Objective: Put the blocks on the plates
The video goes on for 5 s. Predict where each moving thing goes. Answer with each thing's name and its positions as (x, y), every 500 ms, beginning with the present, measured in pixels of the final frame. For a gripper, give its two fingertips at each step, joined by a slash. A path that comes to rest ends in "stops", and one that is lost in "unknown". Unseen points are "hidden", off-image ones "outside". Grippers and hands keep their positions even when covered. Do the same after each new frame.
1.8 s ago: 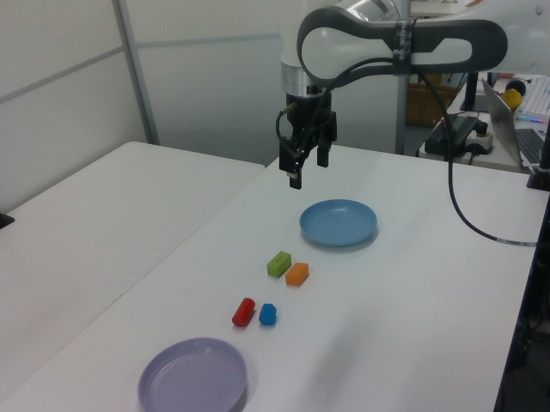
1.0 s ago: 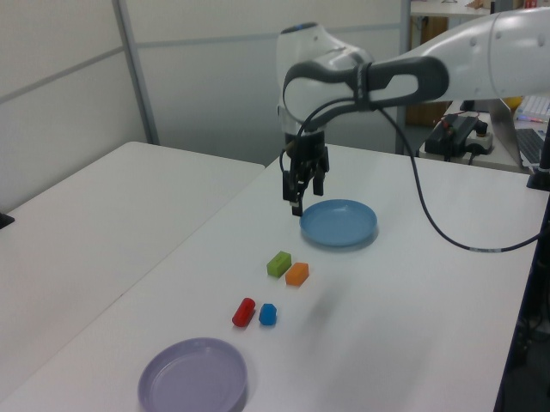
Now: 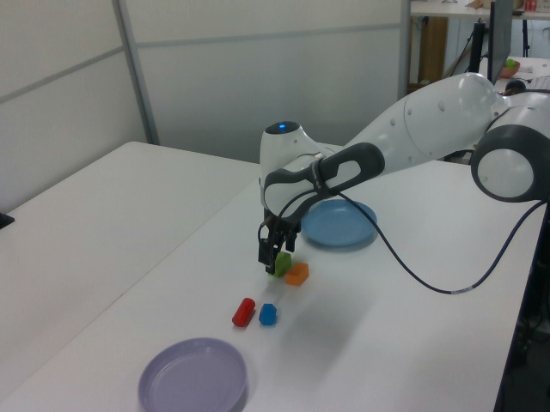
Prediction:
green block: (279, 264) (279, 249) (299, 224) (324, 208) (319, 217) (315, 220) stops
orange block: (297, 274) (297, 274) (297, 274) (297, 274) (297, 274) (297, 274) (297, 274) (297, 274) (293, 266) (308, 233) (336, 221)
gripper: (290, 252)/(272, 272) (283, 260)/(269, 274) (303, 206)/(288, 217) (330, 206)/(317, 217) (328, 209)/(315, 222) (322, 204)/(305, 222) (310, 227)/(290, 246) (313, 266)/(297, 284) (306, 269)/(295, 282) (310, 226)/(298, 236) (347, 220)/(336, 230)

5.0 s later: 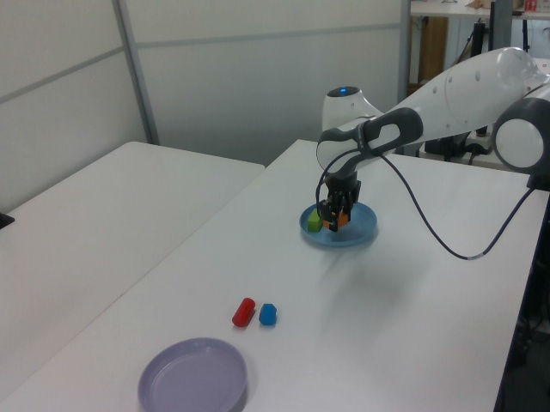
red cylinder block: (244, 312) (244, 312) (244, 312) (244, 312) (244, 312) (243, 313) (238, 307) (210, 327) (186, 348) (182, 360) (182, 364)
gripper: (347, 220)/(336, 229) (345, 221)/(333, 231) (334, 206)/(314, 223) (276, 240)/(256, 261) (255, 289)/(237, 316) (257, 304)/(241, 329) (251, 302)/(239, 320) (224, 310)/(210, 331) (196, 342)/(180, 367) (198, 351)/(183, 376) (195, 338)/(172, 374)

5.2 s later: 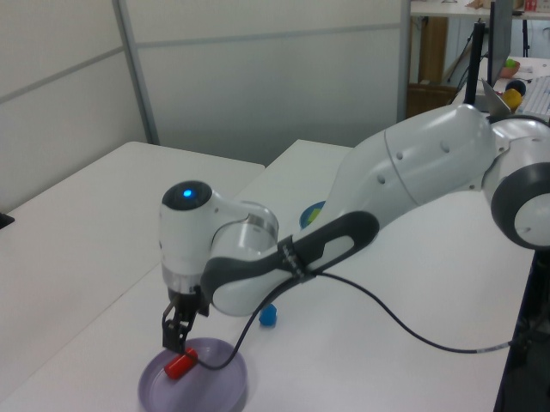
blue hexagonal block: (268, 314) (268, 314) (268, 314) (268, 314) (253, 297) (220, 340) (199, 369) (200, 368) stops
gripper: (202, 318)/(179, 353) (247, 286)/(233, 318) (270, 289)/(263, 320) (274, 306)/(271, 324) (261, 295)/(258, 308) (227, 335)/(220, 350) (205, 372)/(193, 386) (209, 364)/(187, 391) (213, 353)/(189, 389) (239, 305)/(213, 338) (298, 235)/(274, 268)

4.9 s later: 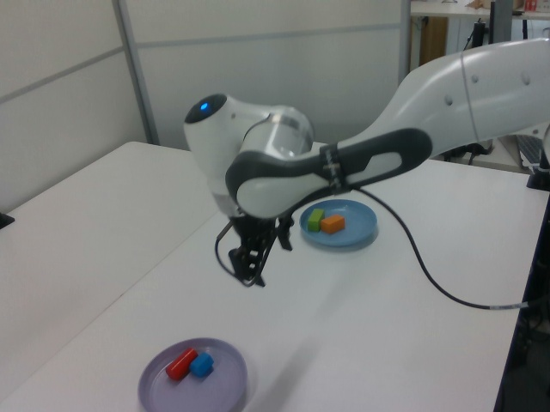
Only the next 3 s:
gripper: (286, 252)/(260, 285) (327, 193)/(304, 221) (333, 176)/(307, 200) (334, 171)/(308, 193) (331, 170)/(306, 192) (331, 171)/(306, 193) (335, 173)/(312, 196)

